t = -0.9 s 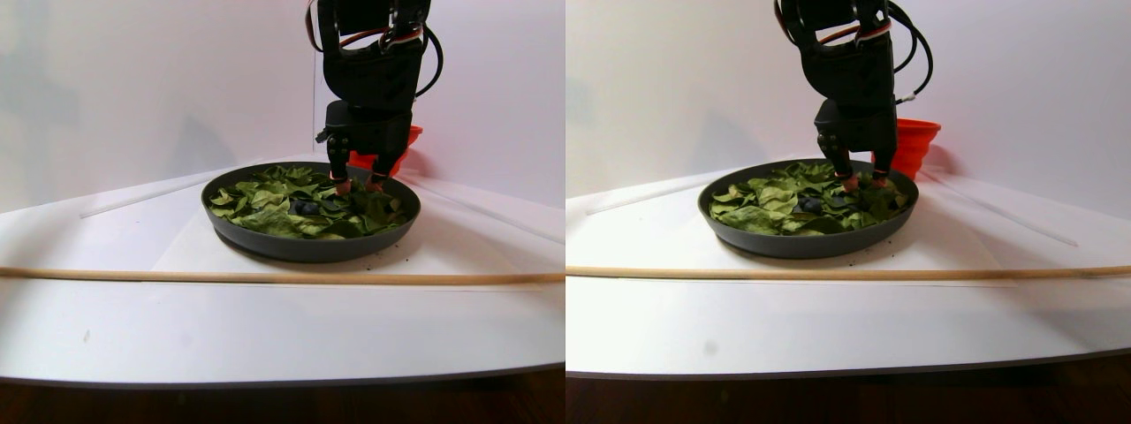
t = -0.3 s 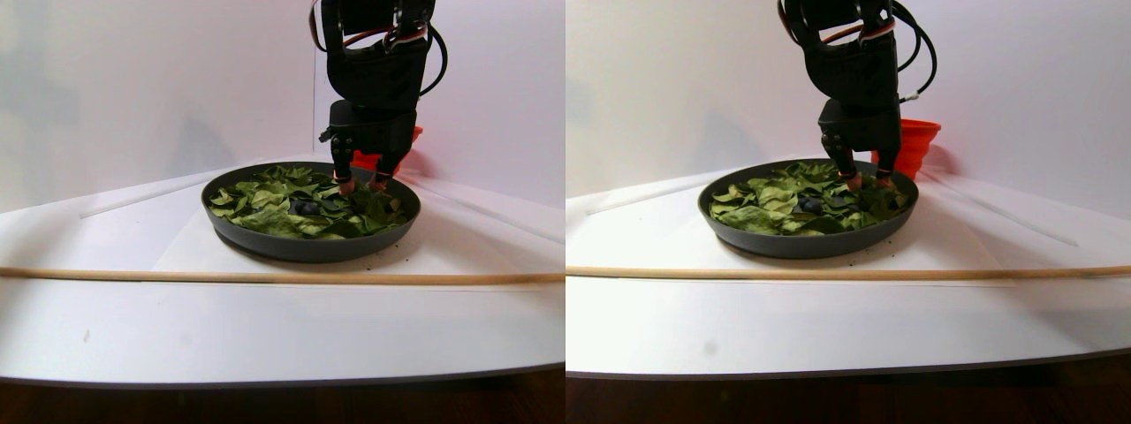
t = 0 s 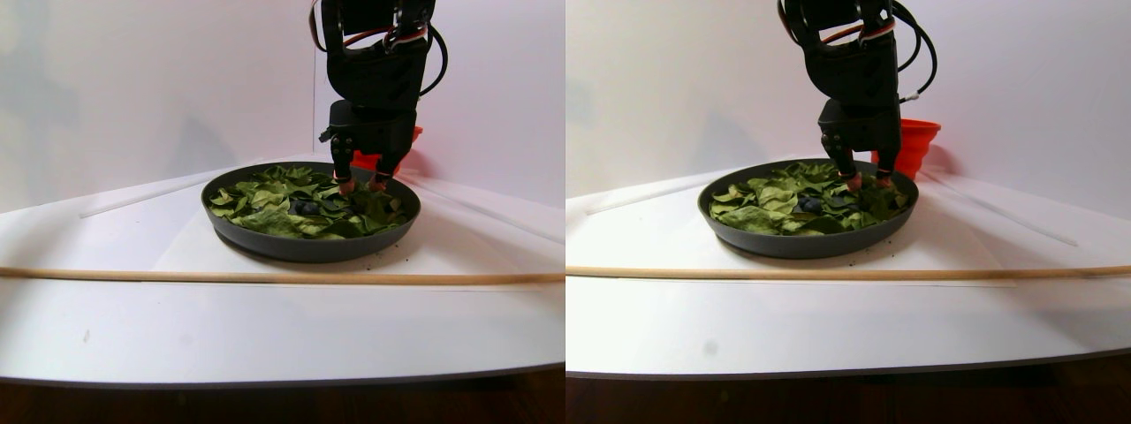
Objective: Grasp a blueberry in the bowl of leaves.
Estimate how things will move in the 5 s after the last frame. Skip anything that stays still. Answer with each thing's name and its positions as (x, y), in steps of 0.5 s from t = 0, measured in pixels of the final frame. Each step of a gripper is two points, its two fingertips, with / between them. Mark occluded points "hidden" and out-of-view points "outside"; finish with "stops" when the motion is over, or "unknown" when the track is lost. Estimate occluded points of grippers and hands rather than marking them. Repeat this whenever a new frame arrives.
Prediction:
black robot gripper: (346, 193)/(378, 189) (345, 196)/(378, 193) (345, 202)/(380, 199) (347, 207)/(380, 204) (348, 210)/(380, 208) (346, 210)/(375, 211) (343, 210)/(372, 212) (340, 210)/(370, 212) (337, 210)/(368, 212) stops

